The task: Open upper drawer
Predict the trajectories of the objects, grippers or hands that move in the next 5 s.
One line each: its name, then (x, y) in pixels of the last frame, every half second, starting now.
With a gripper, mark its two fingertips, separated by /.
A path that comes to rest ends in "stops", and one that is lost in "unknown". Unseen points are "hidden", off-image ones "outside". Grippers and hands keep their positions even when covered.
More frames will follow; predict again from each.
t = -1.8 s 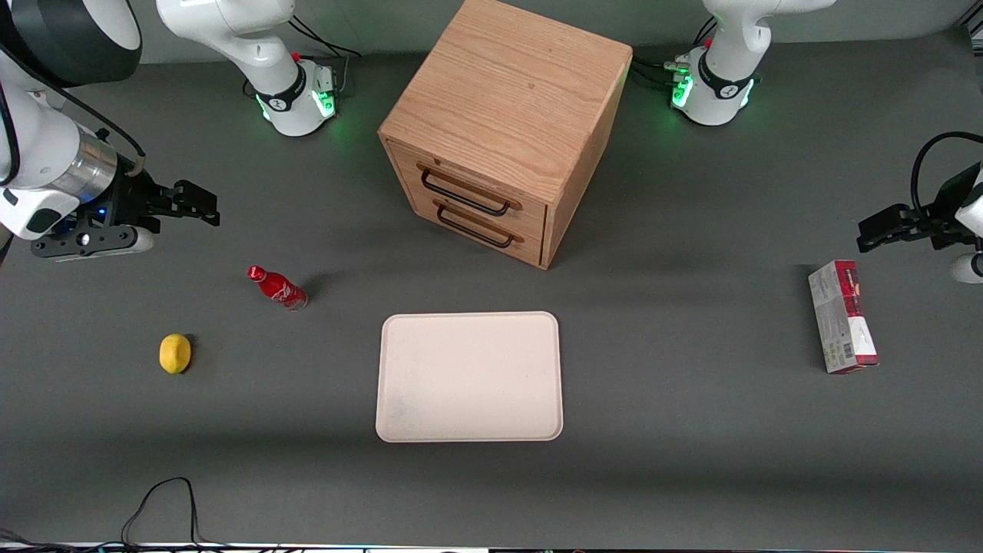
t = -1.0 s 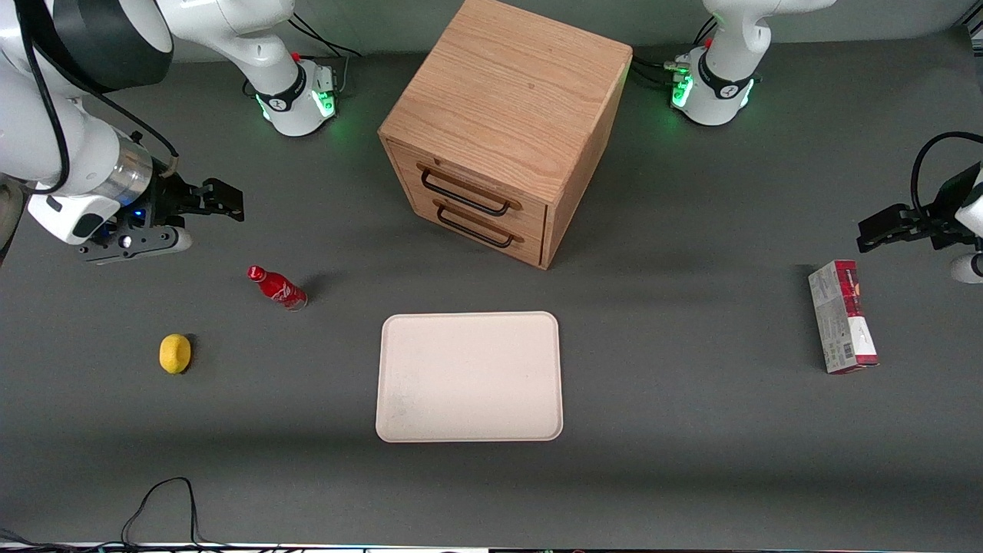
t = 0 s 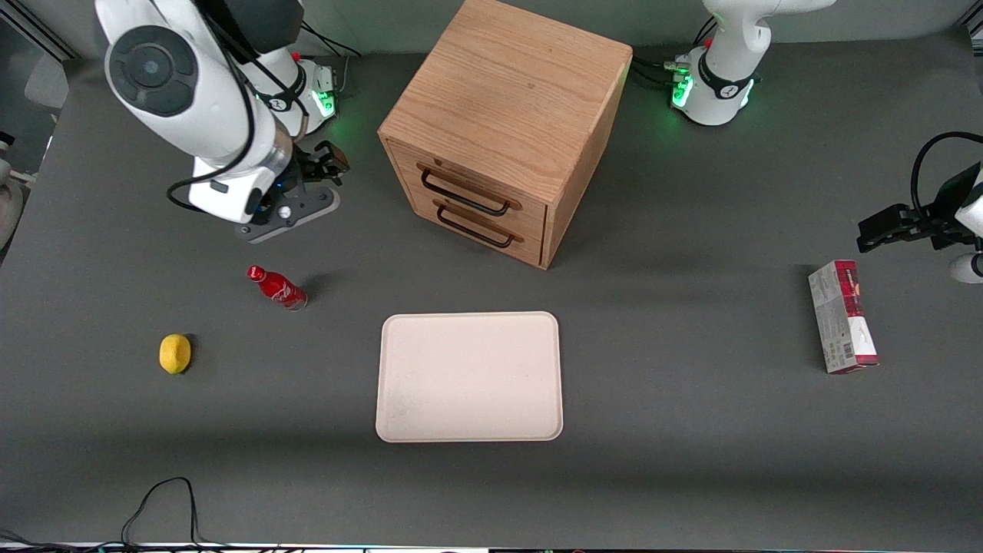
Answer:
gripper: (281, 203)/(334, 180) (322, 201)/(372, 175) (367, 207)/(414, 177) (388, 217)/(426, 178) (400, 227)/(438, 186) (416, 235)/(452, 195) (430, 240)/(460, 198) stops

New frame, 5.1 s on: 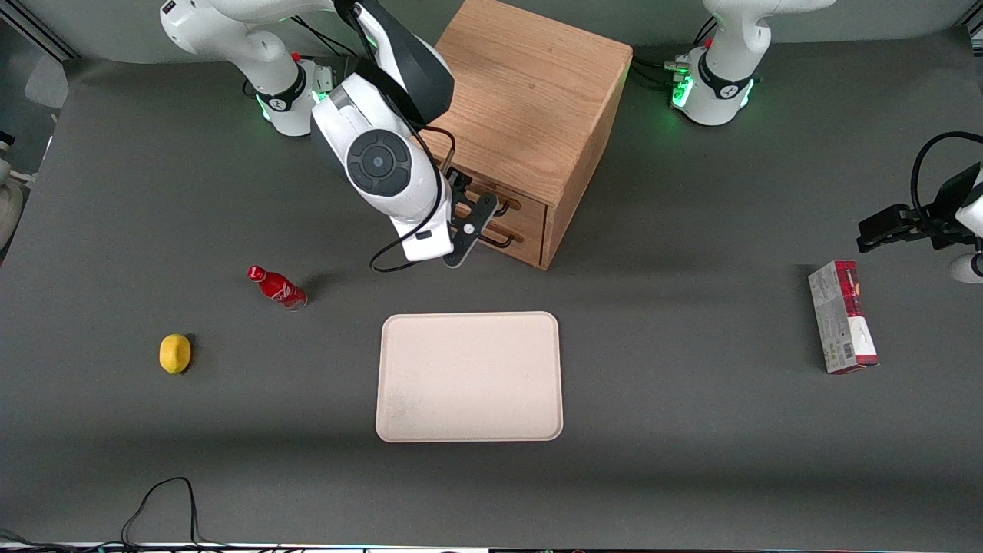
wooden upper drawer: (498, 137) (498, 137) (498, 137) (497, 137) (496, 138) (492, 146) (490, 150) (488, 155) (483, 164) (477, 174) (472, 182)
gripper: (434, 240)/(460, 199) (436, 238)/(462, 197) (439, 235)/(465, 194) (440, 237)/(463, 196) (439, 239)/(462, 198) (432, 252)/(455, 210) (431, 258)/(454, 216) (433, 264)/(456, 223) (424, 275)/(448, 232) (419, 286)/(443, 243) (414, 295)/(438, 252)

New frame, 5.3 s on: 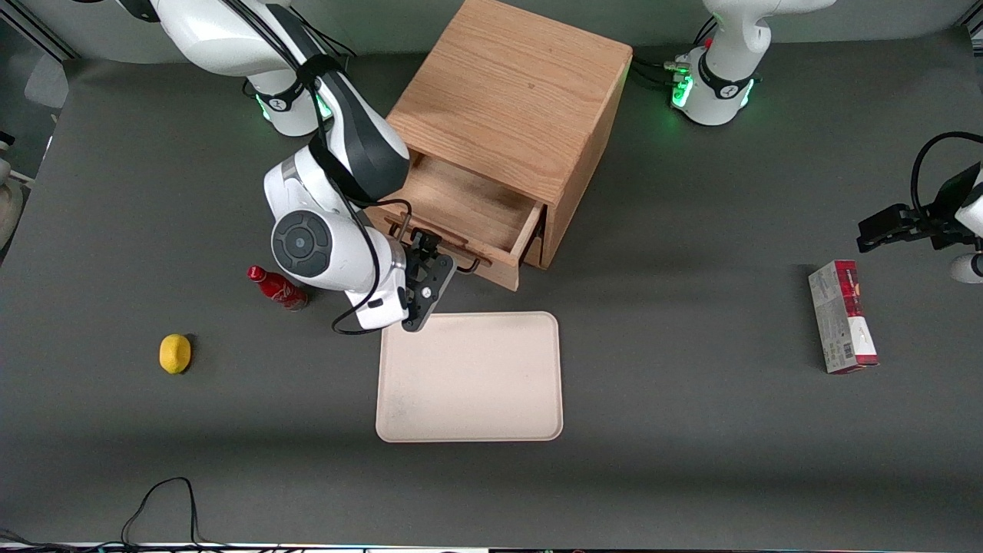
wooden upper drawer: (470, 186) (466, 194) (462, 202) (458, 210) (454, 215) (450, 221) (447, 229) (443, 236) (438, 243) stops
gripper: (412, 298)/(436, 256) (404, 312)/(429, 269) (394, 322)/(420, 279) (393, 326)/(418, 283) (389, 333)/(415, 290) (387, 338)/(413, 296) (382, 347)/(408, 305) (374, 356)/(401, 313) (364, 365)/(392, 322) (357, 370)/(386, 328) (342, 378)/(374, 339)

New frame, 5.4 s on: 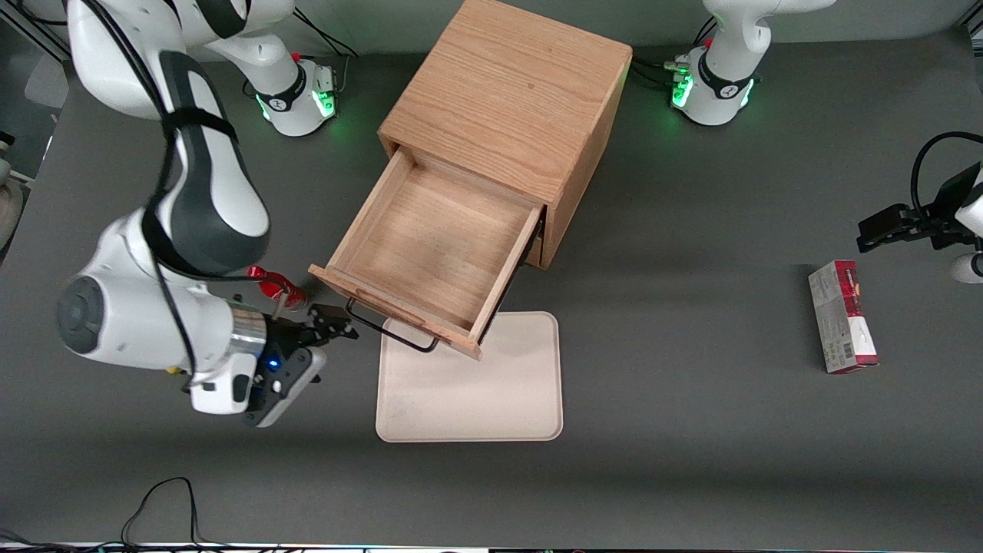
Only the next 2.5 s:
gripper: (319, 375)/(355, 336) (232, 308)/(275, 267) (193, 231)/(239, 202) (160, 215)/(209, 201) (146, 226)/(199, 214) (153, 272)/(207, 260)

